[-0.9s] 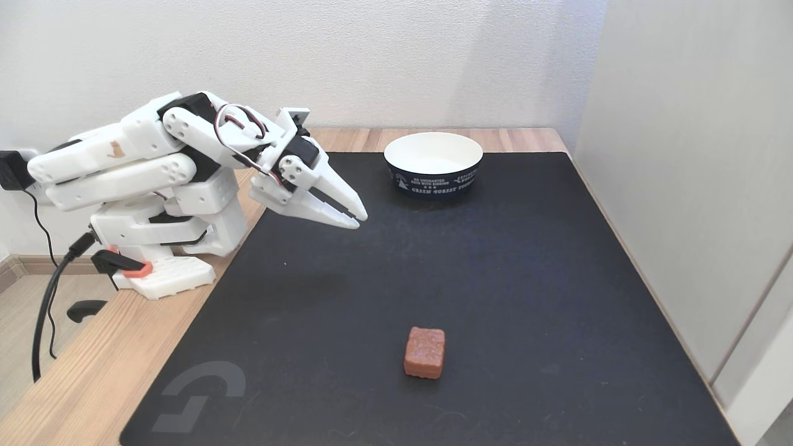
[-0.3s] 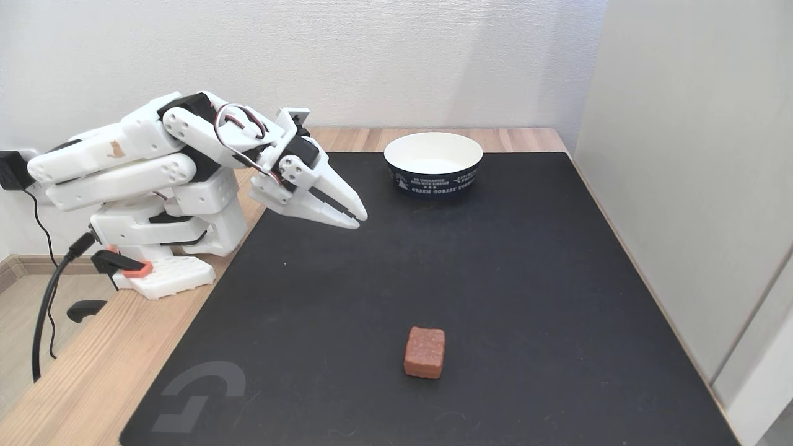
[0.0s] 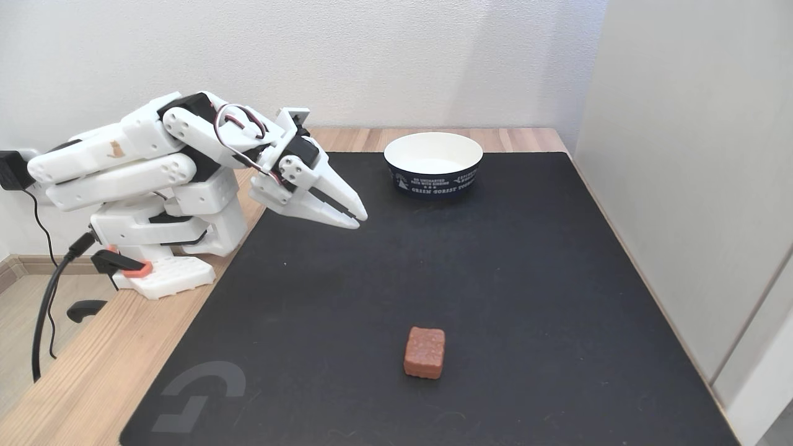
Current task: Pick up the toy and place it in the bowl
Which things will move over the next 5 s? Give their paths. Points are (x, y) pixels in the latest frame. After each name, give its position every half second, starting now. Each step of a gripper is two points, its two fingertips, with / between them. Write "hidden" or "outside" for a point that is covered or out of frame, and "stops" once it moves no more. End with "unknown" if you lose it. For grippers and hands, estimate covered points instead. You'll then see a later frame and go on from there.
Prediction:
small brown toy block: (424, 353) (424, 353) (424, 353) (424, 353) (424, 353) (424, 353) (424, 353) (424, 353) (424, 353) (424, 353) (435, 319)
gripper: (361, 224)/(361, 224) (361, 224)/(361, 224) (366, 219)/(386, 194) (354, 198)/(381, 159) (360, 165)/(403, 138) (343, 297)/(400, 310) (410, 317)/(469, 324) (396, 332)/(452, 338) (390, 351)/(443, 361) (394, 356)/(415, 359) (395, 355)/(403, 356)

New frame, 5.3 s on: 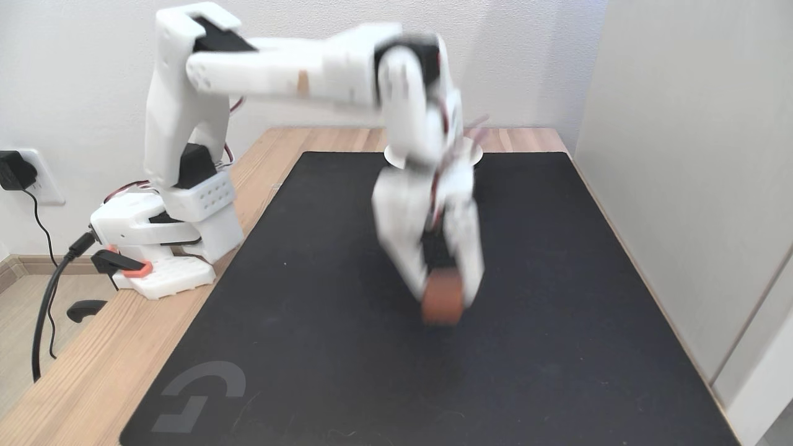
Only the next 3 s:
small brown toy block: (442, 299) (444, 254) (445, 209) (446, 174) (443, 176) stops
gripper: (433, 289)/(441, 289) (450, 115)/(454, 112) (414, 139)/(418, 137) (420, 136)/(435, 127) (413, 156)/(413, 155) (363, 224)/(364, 224) (360, 227)/(360, 227)

